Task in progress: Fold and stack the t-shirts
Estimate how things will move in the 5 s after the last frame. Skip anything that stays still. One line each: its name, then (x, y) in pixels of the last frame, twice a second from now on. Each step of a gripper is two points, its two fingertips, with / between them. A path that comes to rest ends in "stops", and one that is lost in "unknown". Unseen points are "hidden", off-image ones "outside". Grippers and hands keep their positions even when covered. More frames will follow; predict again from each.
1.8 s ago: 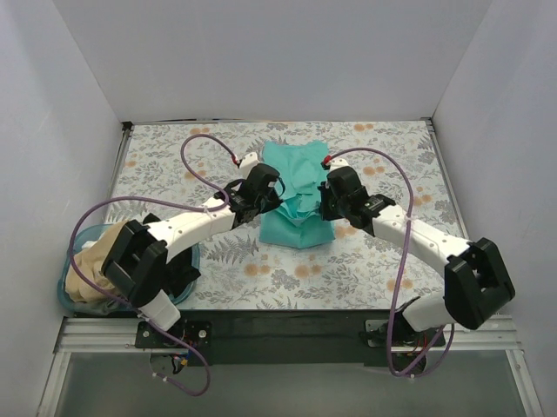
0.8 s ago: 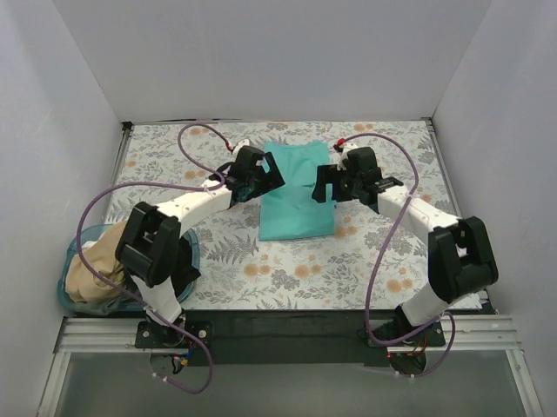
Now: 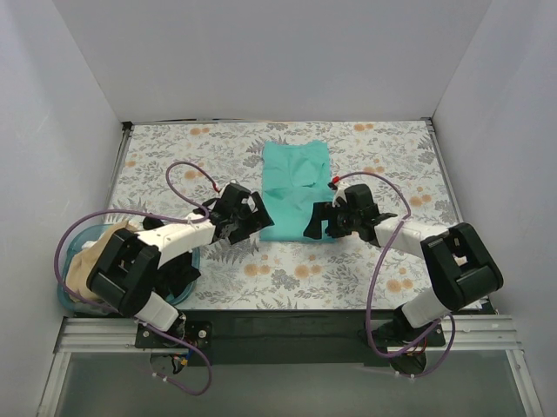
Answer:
teal t-shirt: (298, 192) (298, 192) (298, 192) (298, 192) (299, 191) (299, 191) (299, 194) (295, 223) (296, 226) (298, 224) (298, 216)
robot's left gripper: (258, 239)/(270, 215) (264, 243)/(269, 232) (264, 241)/(264, 240) (259, 242)/(262, 237) (269, 234)/(269, 234) (268, 234)/(268, 234) (268, 234)/(268, 234) (264, 270)/(264, 270) (269, 271)/(269, 271) (269, 242)/(269, 242) (262, 211)/(262, 211)
robot's right gripper: (304, 233)/(325, 230) (314, 218)/(335, 216) (326, 234)/(348, 235) (322, 242)/(342, 243) (321, 242)/(336, 243) (327, 235)/(340, 237) (332, 236)/(334, 236) (336, 260)/(336, 260) (346, 265)/(346, 265) (349, 230)/(349, 230) (341, 199)/(341, 199)

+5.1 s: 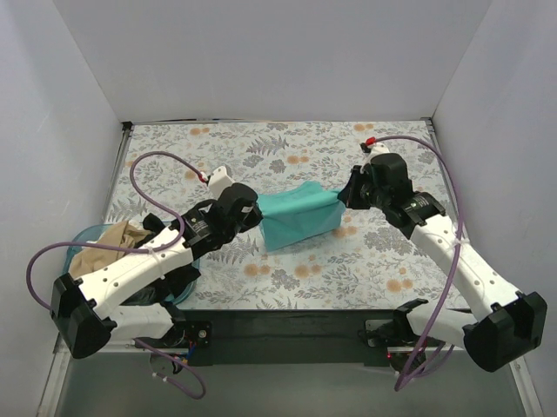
teal t-shirt: (298, 215) (295, 211) (294, 206) (293, 204) (292, 203) (292, 203) (290, 222) (291, 229) (291, 229) (292, 226) (321, 192)
robot's left gripper: (261, 208)/(261, 208) (255, 189)/(255, 189) (252, 179)/(252, 179) (250, 176)/(252, 171) (251, 184)/(260, 159) (264, 220)/(275, 196) (262, 241)/(273, 216) (251, 241)/(263, 214) (236, 252)/(247, 225) (232, 256)/(243, 230) (228, 254)/(237, 227)
robot's right gripper: (341, 195)/(341, 195) (332, 184)/(332, 184) (327, 178)/(327, 178) (319, 169)/(323, 170) (310, 170)/(329, 172) (302, 215)/(322, 216) (300, 235)/(320, 232) (313, 238)/(337, 234) (317, 227)/(337, 222) (318, 224)/(320, 224) (343, 195)/(343, 195)

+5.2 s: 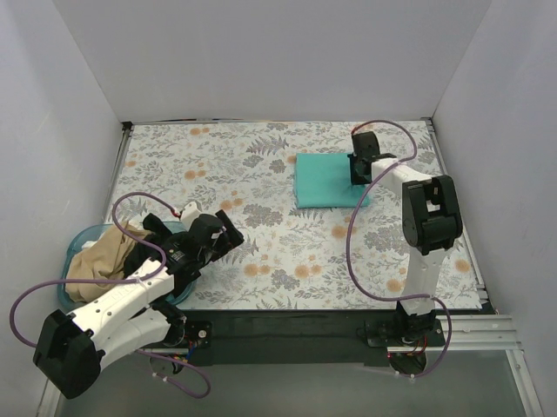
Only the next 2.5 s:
teal t-shirt: (331, 181) (376, 156) (399, 148) (404, 147) stops
robot's left gripper: (227, 253)/(236, 226) (223, 253)/(233, 226) (225, 247)/(236, 220) (225, 242)/(235, 215) (230, 244)/(240, 216) (230, 245)/(241, 217)
robot's right gripper: (360, 180)/(361, 180) (405, 153)/(405, 152) (432, 144)/(432, 144) (418, 137)/(447, 135) (362, 172)/(393, 169) (364, 229)/(393, 233)

